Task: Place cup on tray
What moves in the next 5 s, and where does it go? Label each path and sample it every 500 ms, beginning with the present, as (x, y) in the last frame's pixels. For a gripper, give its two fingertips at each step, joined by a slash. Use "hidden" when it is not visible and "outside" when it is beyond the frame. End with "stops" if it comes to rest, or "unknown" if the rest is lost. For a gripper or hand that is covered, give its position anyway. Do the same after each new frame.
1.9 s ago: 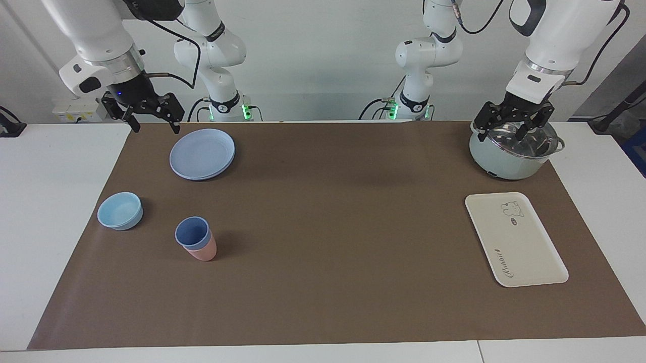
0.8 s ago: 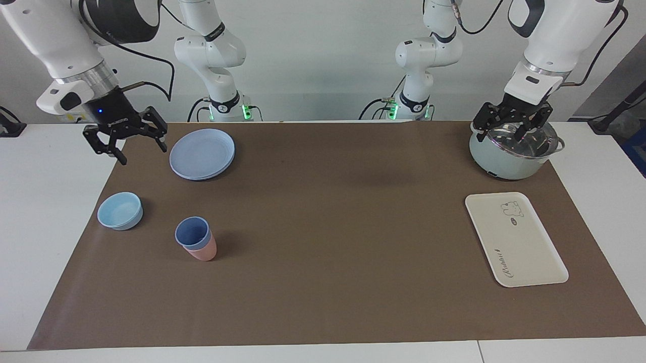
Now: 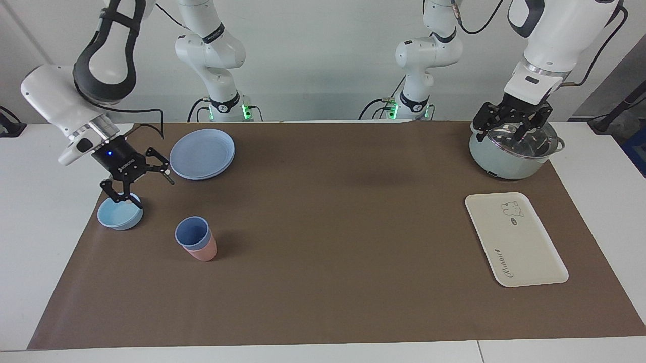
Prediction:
blue cup: (195, 237) (195, 237) (195, 237) (195, 237) (194, 238) (194, 236) (207, 215) (260, 178) (286, 170) (292, 168) (293, 167)
pink cup: (199, 244) (199, 244) (199, 244) (199, 244) (199, 245) (198, 243) (209, 221) (256, 181) (275, 173) (279, 171) (280, 170)
robot's left gripper: (480, 139)/(515, 138) (480, 138)/(515, 137) (481, 138)/(516, 137) (481, 138)/(516, 137) (480, 138)/(514, 137) (472, 140)/(506, 140) (449, 149)/(477, 153) (374, 169)/(396, 174) (315, 168)/(335, 175) (299, 161)/(315, 167) (306, 165)/(310, 167)
robot's right gripper: (147, 219)/(173, 196) (166, 235)/(189, 210) (180, 247)/(202, 223) (187, 253)/(210, 228) (190, 257)/(213, 233) (191, 258)/(212, 237) (202, 227)/(222, 204) (250, 198)/(268, 176) (281, 185)/(298, 166) stops

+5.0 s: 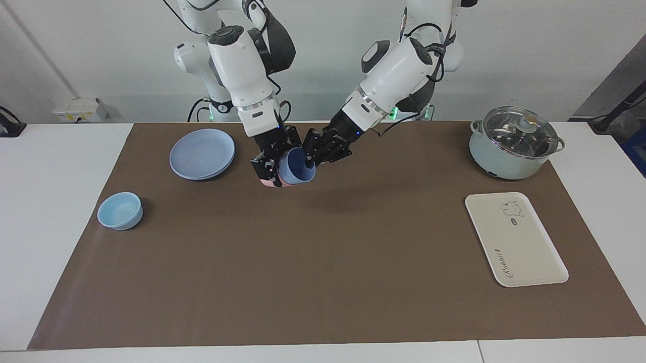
blue cup: (293, 167) (316, 169) (409, 191) (492, 210) (523, 212) (533, 223) (533, 233) stops
pink cup: (280, 170) (275, 174) (249, 191) (225, 210) (207, 236) (198, 246) stops
robot's left gripper: (306, 165)/(310, 167) (330, 168)/(332, 168) (434, 197)/(436, 197) (516, 204)/(518, 204) (551, 202)/(553, 202) (549, 221)/(551, 221) (550, 226)/(563, 224) (537, 208)/(568, 212) (494, 174)/(531, 181) (497, 156)/(535, 158) (483, 152)/(518, 154)
robot's right gripper: (279, 186)/(297, 167) (276, 187)/(294, 169) (250, 200)/(273, 181) (219, 228)/(242, 206) (205, 255)/(226, 233) (192, 259)/(212, 237) (190, 259)/(212, 235) (180, 252)/(205, 225) (162, 222)/(188, 196) (152, 209)/(187, 191) (144, 169)/(184, 164)

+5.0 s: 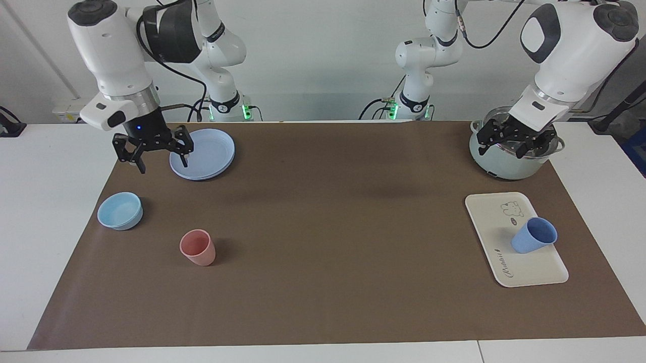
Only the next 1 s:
robot's left gripper: (483, 152)/(518, 154) (481, 152)/(515, 154) (484, 137)/(519, 138)
robot's right gripper: (143, 165)/(182, 160) (128, 127)/(168, 126) (133, 128)/(173, 127)

